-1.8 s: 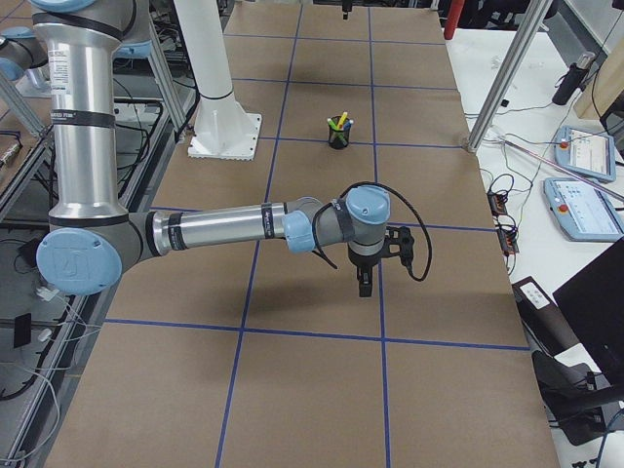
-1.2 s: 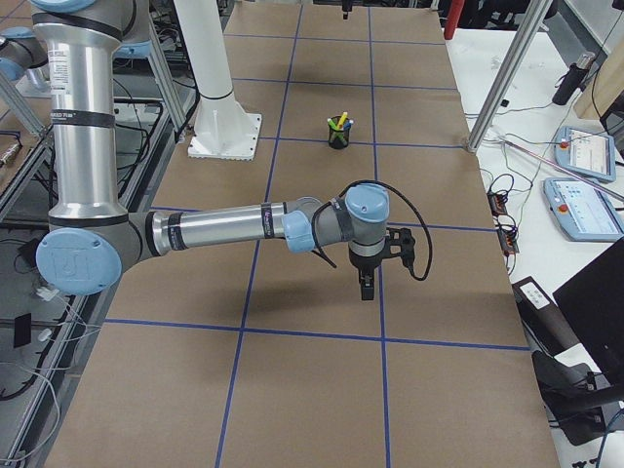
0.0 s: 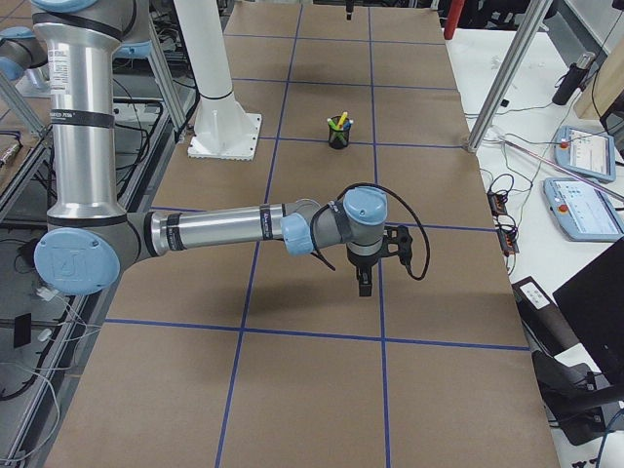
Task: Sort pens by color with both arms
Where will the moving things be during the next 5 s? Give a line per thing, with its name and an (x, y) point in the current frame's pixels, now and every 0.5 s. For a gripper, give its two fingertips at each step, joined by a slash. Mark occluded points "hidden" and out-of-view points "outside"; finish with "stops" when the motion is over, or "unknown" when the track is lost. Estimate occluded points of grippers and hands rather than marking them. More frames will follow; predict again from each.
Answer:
robot's right gripper: (361, 260)/(364, 291) (361, 257)/(365, 288) (360, 251)/(364, 282) (370, 209)/(371, 236) (367, 151)/(372, 174) (354, 114)/(364, 135) (359, 104)/(369, 123) (357, 108)/(365, 123) (352, 119)/(356, 125) stops

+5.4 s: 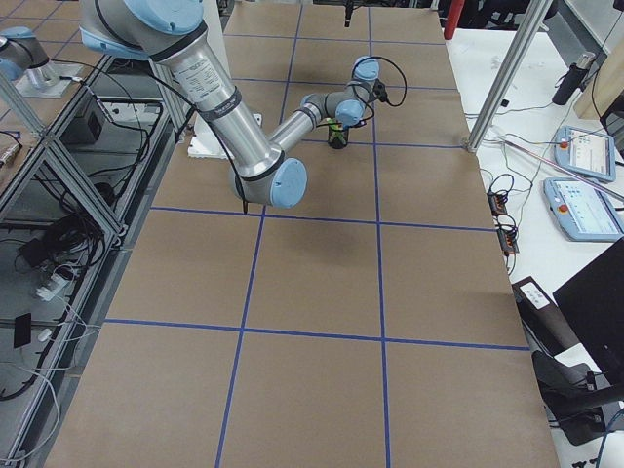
blue pen: (342, 132) (345, 126) (348, 120) (360, 109) (378, 106) (396, 124) (413, 141) (424, 152) (423, 151) (420, 153) (417, 155)
robot's right gripper: (348, 121)/(352, 127) (349, 122)/(351, 126) (350, 117)/(352, 121) (360, 104)/(363, 108) (383, 97)/(385, 101) (406, 123)/(407, 127) (424, 143)/(425, 147) (420, 145)/(419, 149) (418, 145)/(418, 149) (416, 149)/(416, 153) (413, 141)/(412, 153)

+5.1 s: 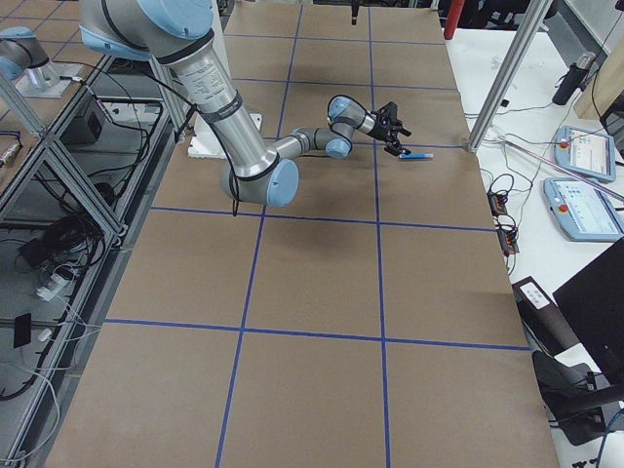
white marker with red cap: hidden hidden hidden (339, 131) (339, 131) (339, 131) (339, 131) (339, 130) (340, 128) (340, 127) (361, 126)
robot's left gripper: (354, 21)/(353, 27) (363, 31)/(366, 37) (360, 57)/(366, 65) (349, 79)/(357, 91) (349, 107)/(356, 124) (343, 115)/(348, 132) (340, 116)/(345, 133) (338, 119)/(342, 133) (338, 124)/(340, 131) (338, 122)/(339, 125) (342, 96)/(343, 100)
robot's right gripper: (410, 136)/(410, 152) (405, 131)/(406, 152) (396, 155)/(396, 180) (388, 178)/(388, 206) (385, 185)/(385, 212) (386, 187)/(385, 214) stops

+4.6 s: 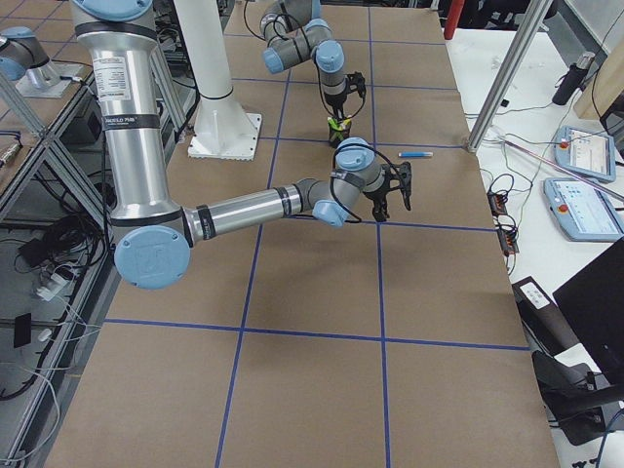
white marker with red cap: (340, 127) (364, 125) (388, 124) (412, 123) (416, 130) (419, 138) (422, 146) stops
robot's left gripper: (338, 120)/(339, 123) (343, 93)/(345, 96) (366, 93)/(368, 95) (401, 117)/(402, 118) (413, 124)/(415, 126) (416, 130)/(417, 132) (409, 122)/(414, 131) (379, 99)/(383, 108) (350, 82)/(355, 88) (341, 70)/(347, 74) (345, 61)/(351, 65)
robot's right gripper: (387, 189)/(386, 216) (388, 190)/(388, 218) (388, 189)/(387, 216) (389, 186)/(389, 212) (389, 188)/(389, 214) (388, 190)/(388, 216) (389, 191)/(388, 217) (389, 192)/(389, 218) (391, 182)/(389, 208) (385, 144)/(377, 168) (357, 115)/(345, 135)

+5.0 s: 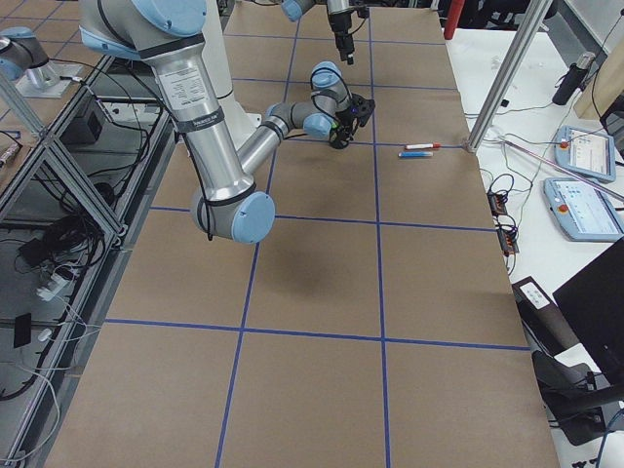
green highlighter: (336, 130) (336, 130) (336, 130) (336, 130) (336, 130) (336, 130) (341, 123) (350, 108) (368, 93) (389, 90) (399, 103)
robot's left gripper: (345, 61)/(351, 65) (347, 59)/(354, 63) (347, 58)/(354, 62) (347, 59)/(354, 62) (347, 59)/(354, 63) (347, 59)/(354, 63) (347, 59)/(354, 63) (347, 59)/(354, 63) (347, 59)/(354, 63) (350, 48)/(358, 51) (350, 33)/(360, 33)
robot's right gripper: (358, 116)/(346, 136) (341, 113)/(326, 130) (342, 111)/(326, 125) (338, 113)/(324, 124) (335, 115)/(322, 125) (337, 117)/(326, 125) (334, 119)/(330, 123) (338, 105)/(335, 107) (359, 80)/(355, 83) (394, 81)/(391, 85) (415, 103)/(413, 107)

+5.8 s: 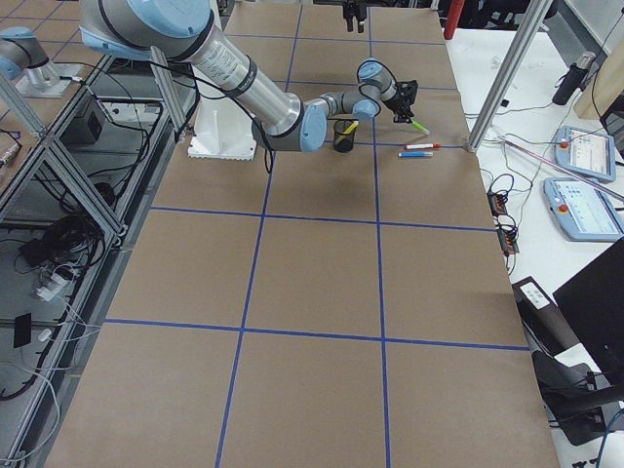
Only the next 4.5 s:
robot's left gripper: (351, 34)/(360, 35) (359, 45)/(370, 47) (370, 74)/(380, 81) (375, 93)/(379, 104) (369, 104)/(372, 116) (356, 113)/(358, 124) (350, 117)/(352, 127) (350, 119)/(351, 129) (352, 122)/(353, 130) (352, 125)/(353, 128)
robot's right gripper: (412, 115)/(411, 121) (409, 113)/(405, 135) (401, 139)/(397, 163) (393, 152)/(389, 177) (387, 163)/(384, 188) (385, 170)/(382, 195) stops

